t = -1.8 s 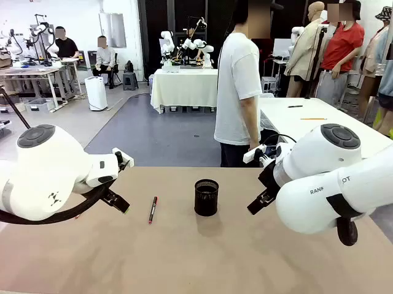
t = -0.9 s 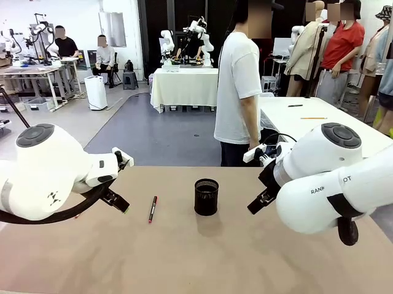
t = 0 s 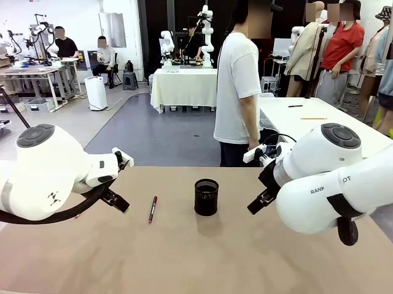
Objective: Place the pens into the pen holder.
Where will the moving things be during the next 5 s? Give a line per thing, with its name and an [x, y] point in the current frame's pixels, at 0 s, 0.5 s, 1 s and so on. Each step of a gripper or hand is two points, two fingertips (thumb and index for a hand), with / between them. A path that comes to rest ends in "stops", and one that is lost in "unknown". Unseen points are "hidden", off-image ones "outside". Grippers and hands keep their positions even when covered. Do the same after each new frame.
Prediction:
robot's left gripper: [125, 211]/[106, 198] [125, 211]/[106, 198] [125, 211]/[106, 198] [135, 215]/[119, 203] [118, 192]/[106, 183] [124, 197]/[111, 188] [128, 192]/[118, 181] [117, 171]/[113, 163] [100, 153]/[99, 145] [90, 143]/[87, 135] [85, 134]/[81, 126]
robot's right gripper: [270, 197]/[250, 211] [270, 197]/[250, 211] [270, 197]/[250, 211] [288, 198]/[270, 216] [290, 200]/[271, 221] [294, 199]/[275, 220] [265, 200]/[245, 214] [256, 170]/[240, 172] [270, 147]/[257, 150] [284, 132]/[276, 138] [301, 123]/[295, 133]

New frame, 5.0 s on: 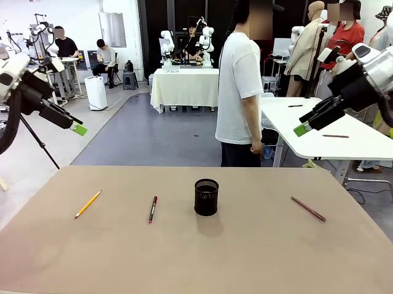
black pen: [295, 106] [295, 106] [295, 106] [295, 106] [295, 106] [295, 106] [290, 103] [283, 100] [279, 98] [284, 100] [289, 102]
hand on the left: [262, 151]/[257, 154] [262, 151]/[258, 154] [263, 151]/[259, 154] [263, 151]/[259, 154] [260, 152]/[256, 155] [258, 152]/[254, 155] [264, 135]/[262, 138] [273, 114]/[273, 117] [282, 97]/[283, 101] [286, 100]/[287, 104] [290, 102]/[292, 107]
hand on the right: outside outside outside outside outside [286, 101]/[290, 102] [283, 100]/[287, 101] [280, 98]/[284, 100] [278, 97]/[282, 100] [286, 101]/[290, 104] [293, 105]/[297, 108]
robot's right gripper: [301, 123]/[295, 133] [308, 126]/[302, 135] [305, 127]/[299, 136] [306, 127]/[300, 136] [306, 127]/[300, 136] [306, 127]/[300, 136] [307, 128]/[299, 137] [328, 157]/[312, 163] [339, 186]/[322, 193] [339, 186]/[322, 193] [328, 186]/[312, 194]

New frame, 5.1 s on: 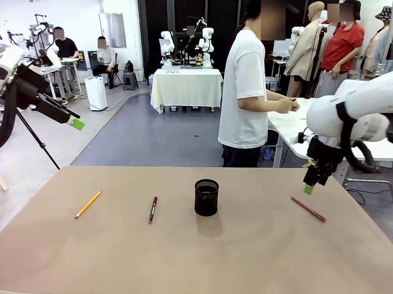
maroon pen: [308, 209] [308, 209] [308, 209] [308, 209] [308, 209] [311, 208] [304, 199] [280, 168] [254, 138] [238, 135] [233, 140]
yellow pencil: [314, 118] hidden [300, 102] [291, 101] [282, 101] hidden hidden hidden hidden [268, 91] [266, 96]
black pen: [290, 103] [282, 111] [284, 110] [281, 107] [278, 105] hidden hidden hidden hidden [268, 90] [266, 96]
hand on the left: [291, 103]/[293, 107] [286, 111]/[286, 116] [292, 107]/[290, 112] [289, 104]/[288, 110] [286, 102]/[285, 108] [312, 123]/[314, 128] outside outside [275, 97]/[276, 102] [263, 135]/[260, 140] [267, 125]/[266, 130]
hand on the right: [294, 105]/[298, 108] [308, 115]/[314, 115] [294, 104]/[298, 105] [286, 101]/[290, 103] [278, 98]/[282, 101] outside outside outside [273, 88]/[276, 92] [270, 88]/[271, 93] [269, 94]/[269, 98]
robot's right gripper: [324, 186]/[309, 193] [313, 189]/[300, 197] [308, 194]/[296, 201] [305, 196]/[293, 203] [302, 200]/[295, 204] [300, 202]/[299, 203] [296, 197]/[294, 198] [273, 156]/[272, 156] [250, 123]/[249, 124] [235, 123]/[235, 124] [227, 131]/[227, 132]

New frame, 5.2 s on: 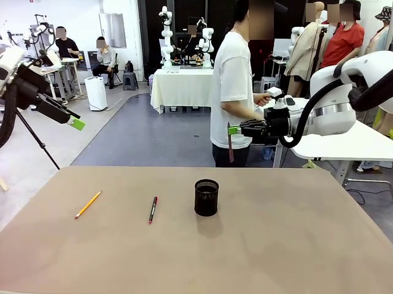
maroon pen: [230, 143] [213, 151] [207, 174] [206, 189] [207, 196] stops
yellow pencil: [265, 98] hidden [238, 113] [229, 119] [213, 130] [198, 155] [195, 179] [198, 187] stops
black pen: [265, 98] hidden hidden hidden hidden [258, 136] [251, 135] [241, 133] [228, 132] [215, 142] [201, 172]
maroon pen: [265, 98] hidden hidden hidden hidden [259, 137] [253, 135] [243, 134] [233, 132] [252, 143] [255, 140]
hand on the left: [269, 121]/[268, 126] [256, 112]/[256, 117] [244, 112]/[243, 118] [229, 117]/[228, 123] [211, 124]/[210, 130] [193, 143]/[193, 149] [201, 148]/[200, 156] [224, 129]/[222, 141] [227, 132]/[227, 136] [211, 136]/[208, 141] [200, 162]/[197, 168]
hand on the right: [268, 96]/[269, 100] [254, 101]/[257, 106] [244, 109]/[246, 115] [247, 118]/[248, 124] [257, 128]/[258, 134] [257, 134]/[258, 139] [247, 134]/[248, 139] [236, 132]/[236, 137] [231, 133]/[228, 138] [247, 137]/[249, 143] [253, 136]/[254, 142]
robot's right gripper: [227, 131]/[228, 132] [209, 140]/[210, 141] [204, 148]/[205, 149] [204, 148]/[208, 152] [221, 134]/[228, 140] [248, 137]/[251, 141] [286, 135]/[286, 139] [313, 129]/[313, 136] [304, 126]/[307, 137] [299, 126]/[303, 138] [300, 125]/[303, 137]

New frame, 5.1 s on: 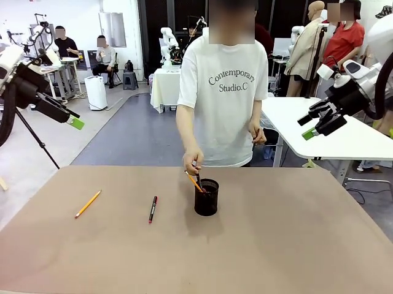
black pen: [198, 178] [208, 190] stops
maroon pen: [255, 139] [249, 138] [235, 141] [223, 142] [200, 176] [203, 185] [206, 194] stops
hand on the left: [198, 167]/[195, 173] [225, 134]/[221, 141] [236, 133]/[233, 138] [220, 134]/[219, 139] [195, 160]/[192, 166] [195, 162]/[191, 168] [195, 164]/[190, 169] [184, 161]/[180, 165] outside outside outside
hand on the right: [254, 135]/[255, 142] [246, 135]/[247, 142] [234, 138]/[233, 144] [242, 144]/[248, 152] [259, 160]/[263, 165] [256, 162]/[260, 167] [253, 163]/[256, 168] outside outside outside outside
robot's left gripper: [82, 127]/[78, 119] [82, 127]/[78, 119] [82, 127]/[78, 119] [82, 131]/[74, 123] [81, 141]/[67, 132] [78, 150]/[58, 140] [78, 161]/[57, 150] [79, 159]/[58, 149] [83, 175]/[61, 168] [110, 183]/[87, 180] [136, 189]/[113, 186]

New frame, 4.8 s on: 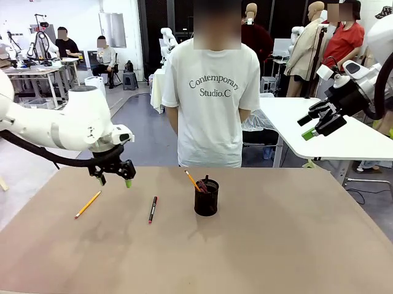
black and red marker: [153, 209] [153, 209] [153, 209] [153, 209] [153, 209] [153, 209] [153, 209] [149, 210] [147, 208] [150, 197] [151, 182]
robot's left gripper: [128, 186]/[104, 184] [136, 189]/[113, 186] [135, 191]/[112, 189] [150, 196]/[126, 193] [160, 198]/[137, 196] [164, 201]/[141, 198] [158, 201]/[142, 198] [154, 201]/[150, 200] [154, 201]/[151, 200] [165, 185]/[163, 185] [175, 166]/[174, 165]

